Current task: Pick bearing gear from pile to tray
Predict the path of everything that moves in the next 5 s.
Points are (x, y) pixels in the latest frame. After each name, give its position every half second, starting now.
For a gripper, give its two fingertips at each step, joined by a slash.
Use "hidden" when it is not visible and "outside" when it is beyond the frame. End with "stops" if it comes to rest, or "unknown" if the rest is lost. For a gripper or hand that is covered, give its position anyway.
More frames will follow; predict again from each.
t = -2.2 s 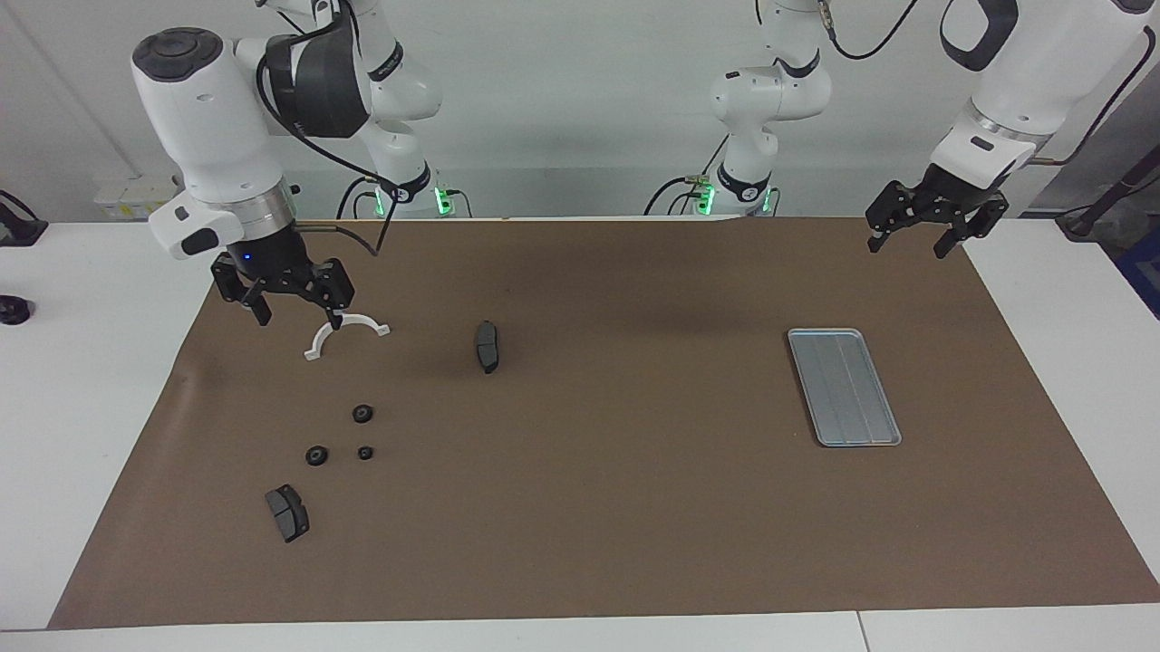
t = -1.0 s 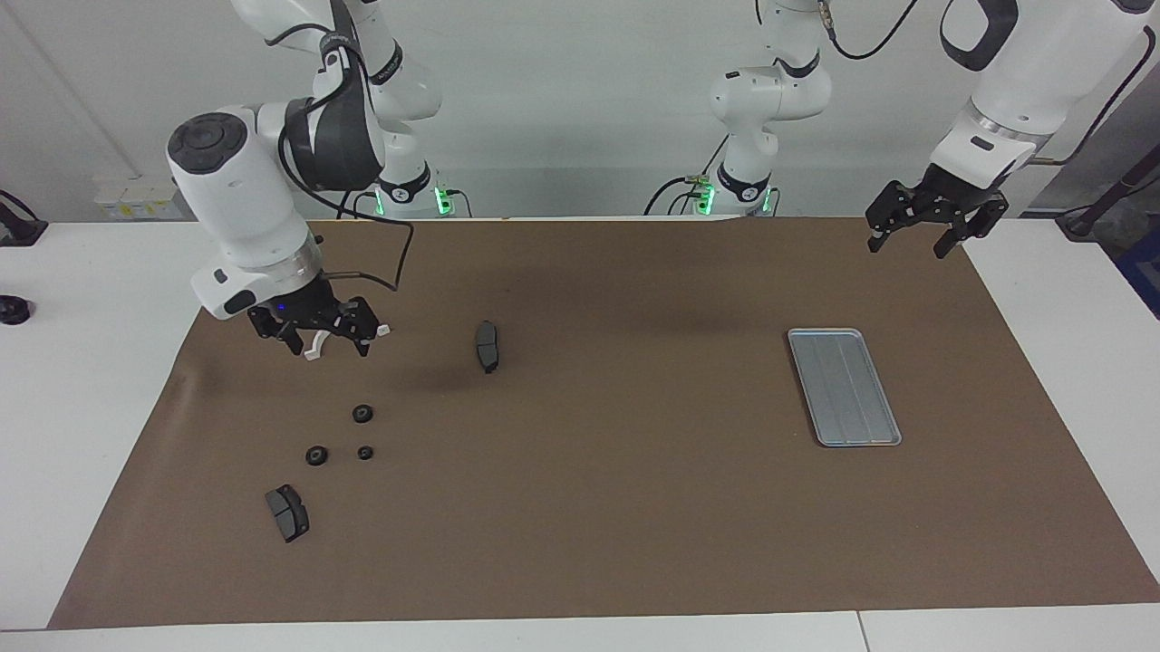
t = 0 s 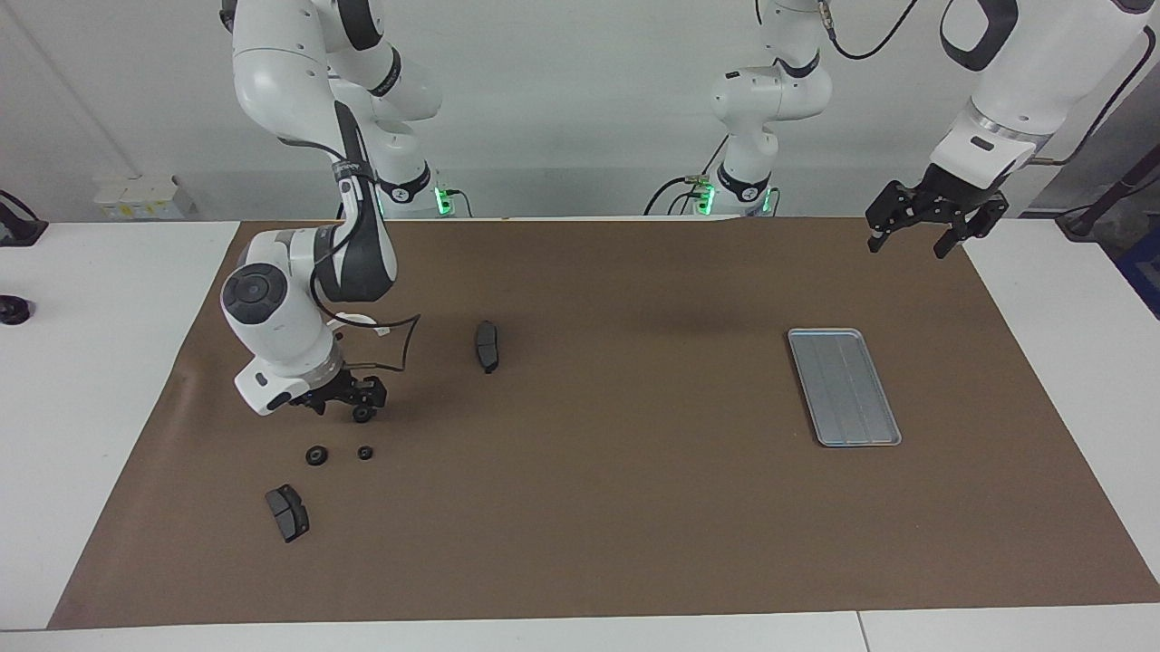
black bearing gear: (362, 413) (362, 413) (362, 413) (362, 413) (376, 410) (447, 393) (559, 368) (636, 378) (671, 400) (676, 407) (676, 407)
robot's left gripper: (878, 247)/(939, 251) (878, 247)/(939, 251) (878, 247)/(939, 251) (878, 247)/(939, 251) (878, 247)/(939, 251) (878, 247)/(939, 251) (878, 247)/(939, 251) (874, 270)/(935, 274) (830, 346)/(886, 344) (751, 392)/(800, 380) (657, 414)/(700, 397)
robot's right gripper: (324, 410)/(372, 411) (342, 409)/(380, 409) (344, 411)/(373, 412) (348, 413)/(372, 414) (354, 415)/(373, 415) (440, 395)/(461, 392) (551, 368)/(571, 361) (640, 385)/(658, 377) (672, 388)/(697, 379) (612, 401)/(664, 389) (432, 455)/(490, 446)

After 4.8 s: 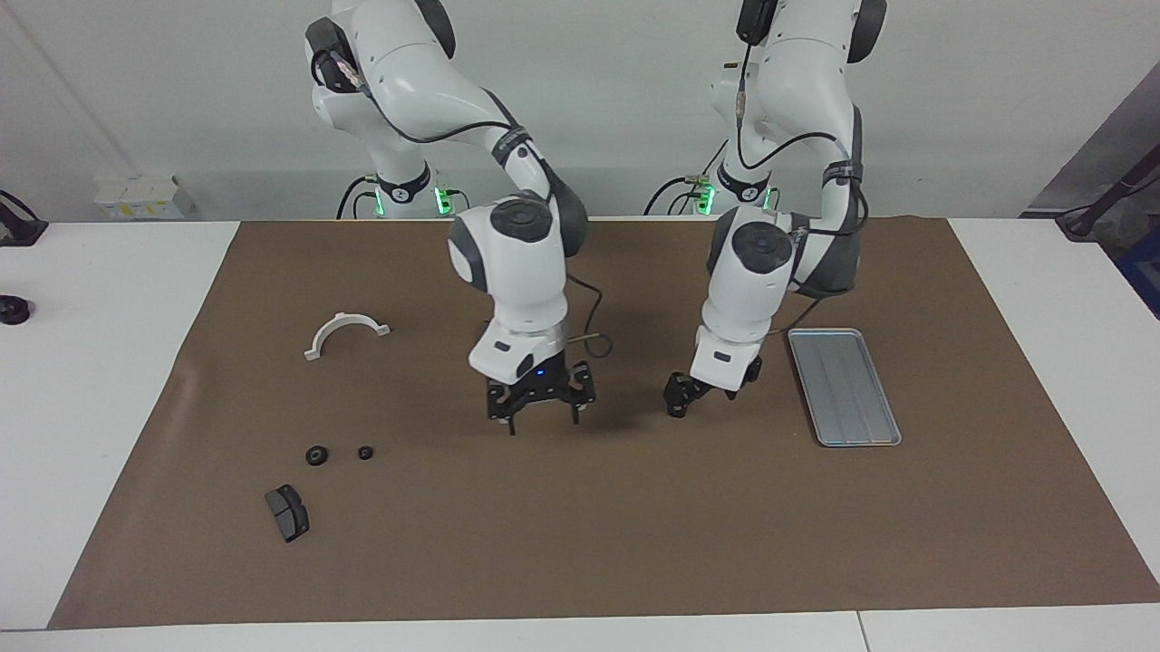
black bearing gear: (676, 407) (676, 407) (676, 407) (676, 407) (676, 407) (676, 407) (729, 398) (848, 368) (843, 355) (830, 353) (830, 353)
black bearing gear: (315, 455) (315, 455) (315, 455) (315, 455) (315, 455) (315, 455) (375, 448) (536, 403) (636, 376) (658, 397) (658, 397)
robot's left gripper: (681, 414)/(727, 397) (658, 411)/(695, 396) (663, 409)/(689, 399) (665, 412)/(691, 402) (666, 414)/(690, 405) (669, 414)/(685, 408) (711, 407)/(727, 400) (847, 369)/(864, 364) (842, 359)/(858, 355) (828, 357)/(858, 351) (815, 357)/(864, 347)
robot's right gripper: (511, 432)/(569, 423) (361, 467)/(416, 458) (286, 455)/(332, 449) (297, 456)/(334, 451) (301, 457)/(327, 454) (305, 456)/(325, 454) (356, 452)/(378, 448) (525, 409)/(545, 404) (628, 379)/(647, 373) (652, 389)/(676, 381) (599, 414)/(646, 404)

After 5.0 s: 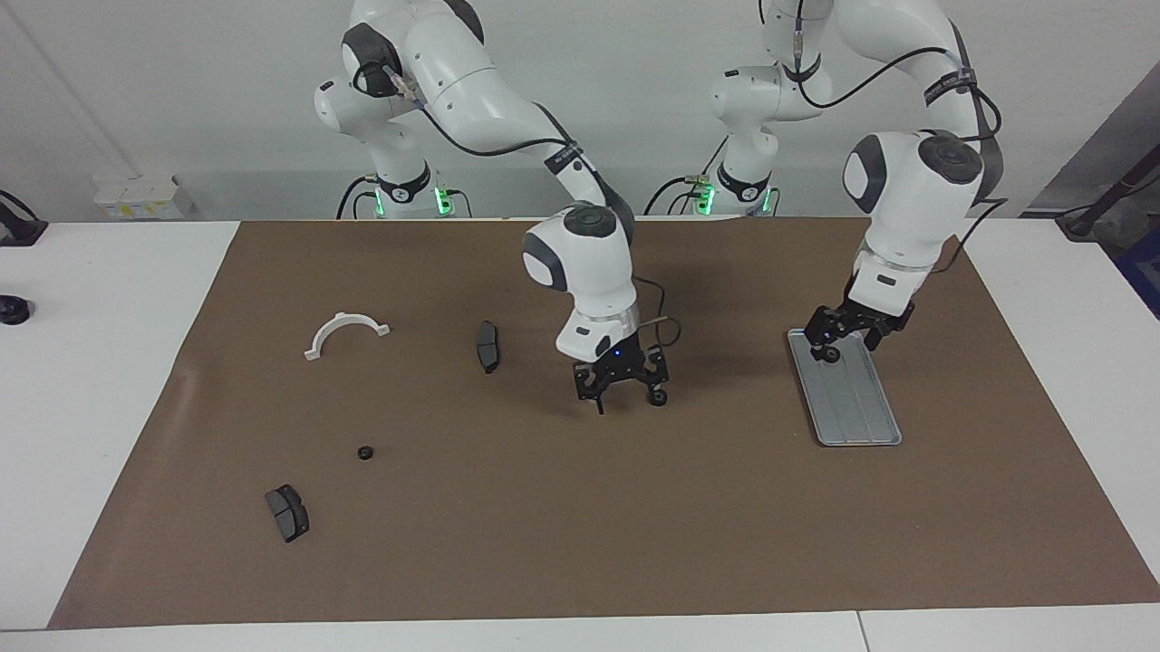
black bearing gear: (658, 397) (658, 397) (658, 397) (658, 397) (658, 397) (691, 400) (821, 382) (826, 371) stops
small black bearing gear: (364, 453) (364, 453) (364, 453) (364, 453) (364, 453) (364, 453) (384, 449) (515, 417) (623, 381) (674, 389) (674, 403)
robot's left gripper: (819, 356)/(868, 347) (689, 380)/(737, 368) (645, 408)/(687, 395) (641, 405)/(669, 396) (646, 403)/(667, 397) (676, 406)/(692, 399) (823, 385)/(840, 379) (822, 374)/(838, 369) (813, 371)/(843, 361) (825, 361)/(871, 348) (766, 360)/(812, 347)
robot's right gripper: (603, 412)/(651, 402) (461, 464)/(512, 457) (367, 472)/(411, 469) (355, 456)/(391, 455) (351, 452)/(382, 451) (358, 450)/(372, 450) (375, 448)/(389, 447) (511, 417)/(525, 413) (618, 381)/(630, 376) (670, 393)/(684, 386) (612, 396)/(657, 385)

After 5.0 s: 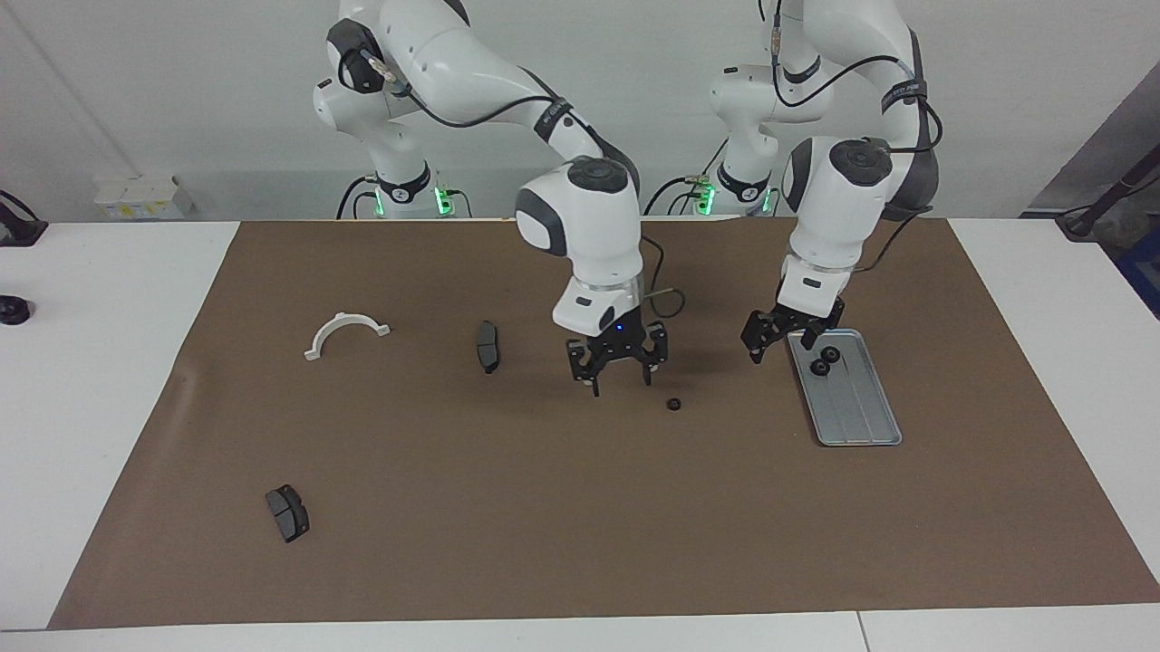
small black bearing gear: (674, 404) (674, 404) (674, 404) (676, 405) (681, 407) (796, 390) (858, 379) stops
robot's left gripper: (759, 360)/(805, 347) (674, 397)/(716, 382) (654, 409)/(680, 400) (659, 408)/(680, 400) (671, 409)/(682, 405) (796, 390)/(807, 385) (862, 382)/(873, 379) (841, 377)/(864, 372) (837, 364)/(887, 362) (849, 328)/(906, 328) (867, 267)/(928, 269)
robot's right gripper: (598, 393)/(645, 383) (436, 333)/(495, 327) (325, 306)/(391, 306) (306, 298)/(368, 303) (298, 297)/(360, 300) (318, 289)/(381, 290) (317, 289)/(379, 290) (309, 289)/(371, 292) stops

